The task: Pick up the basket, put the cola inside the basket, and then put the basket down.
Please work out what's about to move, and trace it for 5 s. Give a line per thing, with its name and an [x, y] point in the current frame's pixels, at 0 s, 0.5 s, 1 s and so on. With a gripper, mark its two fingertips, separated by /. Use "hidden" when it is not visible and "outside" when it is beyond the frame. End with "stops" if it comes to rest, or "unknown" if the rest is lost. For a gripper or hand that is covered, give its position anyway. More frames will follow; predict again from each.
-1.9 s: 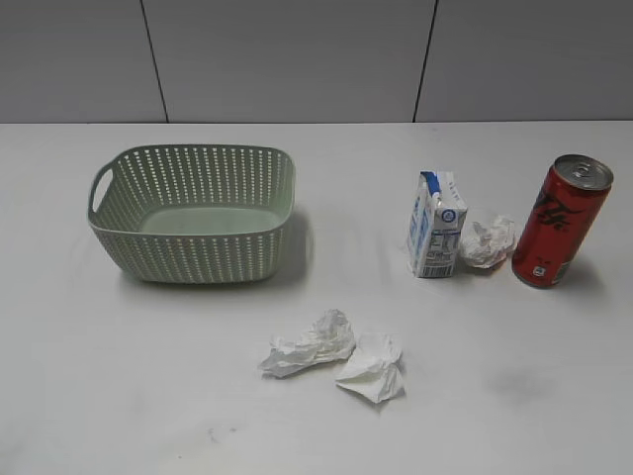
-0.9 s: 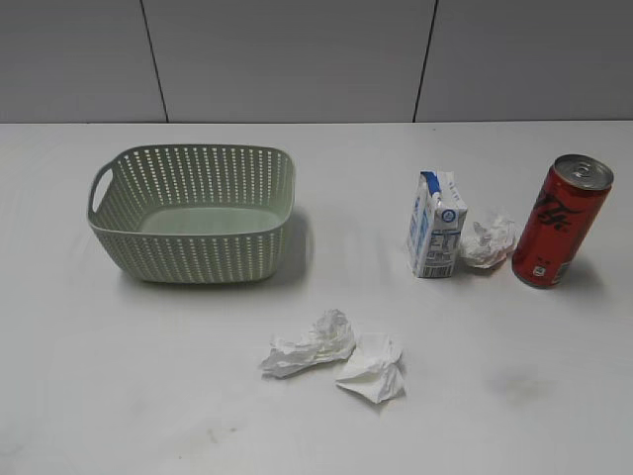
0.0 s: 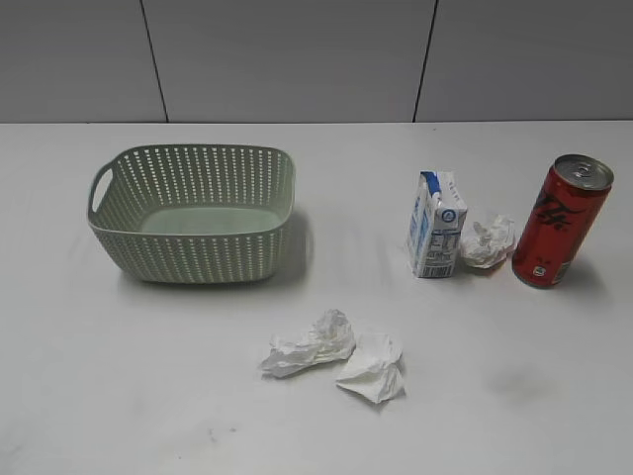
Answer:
green plastic basket: [194, 214] [194, 214] [194, 214] [194, 214] [194, 214] [194, 214] [197, 206] [205, 190] [205, 241] [290, 294] [282, 308]
robot's left gripper: outside outside outside outside/[56, 116] [78, 172]/[128, 184] [105, 224]/[149, 234] [133, 228]/[133, 228] [130, 204]/[130, 204] [122, 274]/[122, 274] [177, 324]/[177, 324] [164, 345]/[164, 345]

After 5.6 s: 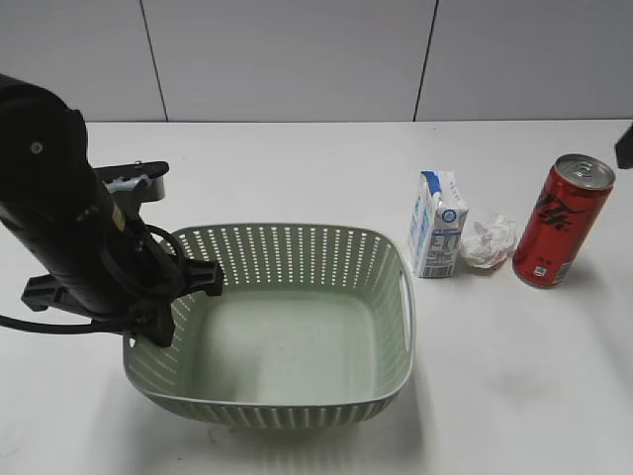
green plastic basket: [271, 326] [269, 327] [269, 329] [269, 329] [271, 328] [273, 327] [275, 326] [282, 324] [280, 320] [267, 328] [259, 342]
red cola can: [562, 221] [562, 221] [562, 221] [563, 221] [511, 224] [447, 227] [382, 231] [334, 256] [327, 266] [321, 275] [316, 290]
robot's left gripper: [167, 340]/[167, 340] [165, 342]/[165, 342] [164, 343]/[164, 343] [164, 343]/[164, 343] [164, 343]/[164, 343] [169, 345]/[169, 345] [170, 345]/[170, 345] [178, 346]/[178, 346] [169, 335]/[169, 335] [162, 340]/[162, 340] [151, 355]/[151, 355]
robot's right gripper: [609, 146]/outside [543, 167]/[612, 169] [538, 215]/[599, 217] [544, 218]/[599, 219] [599, 193]/outside [569, 118]/[631, 109] [348, 227]/[410, 194] [301, 290]/[351, 251] [291, 292]/[343, 250] [258, 236]/[319, 195] [280, 87]/[351, 63]

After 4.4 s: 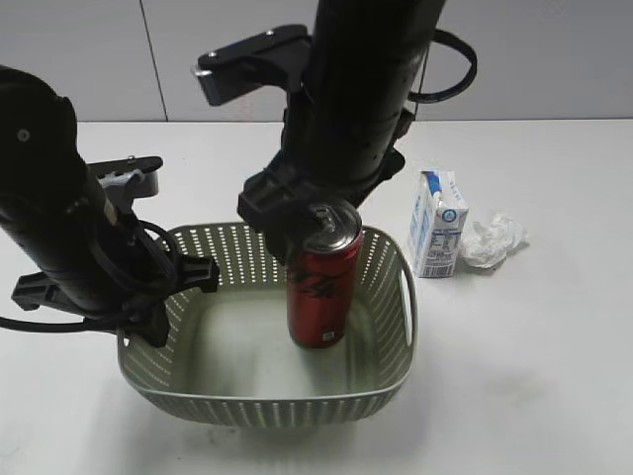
green plastic basket: [269, 325] [261, 339] [258, 316] [238, 249] [262, 186] [272, 179] [275, 198] stops
red cola can: [322, 272] [317, 287] [314, 263] [291, 195] [307, 137] [309, 138] [312, 161] stops
robot's left gripper: [163, 339]/[163, 339] [153, 353]/[153, 353] [162, 328]/[162, 328] [138, 261]/[138, 261] [178, 193]/[178, 193] [198, 192]/[198, 192] [201, 212]/[201, 212] [204, 208]/[204, 208] [172, 197]/[226, 190] [48, 78]/[103, 74] outside
robot's right gripper: [264, 252]/[323, 211] [247, 115]/[318, 85] outside outside outside outside stops

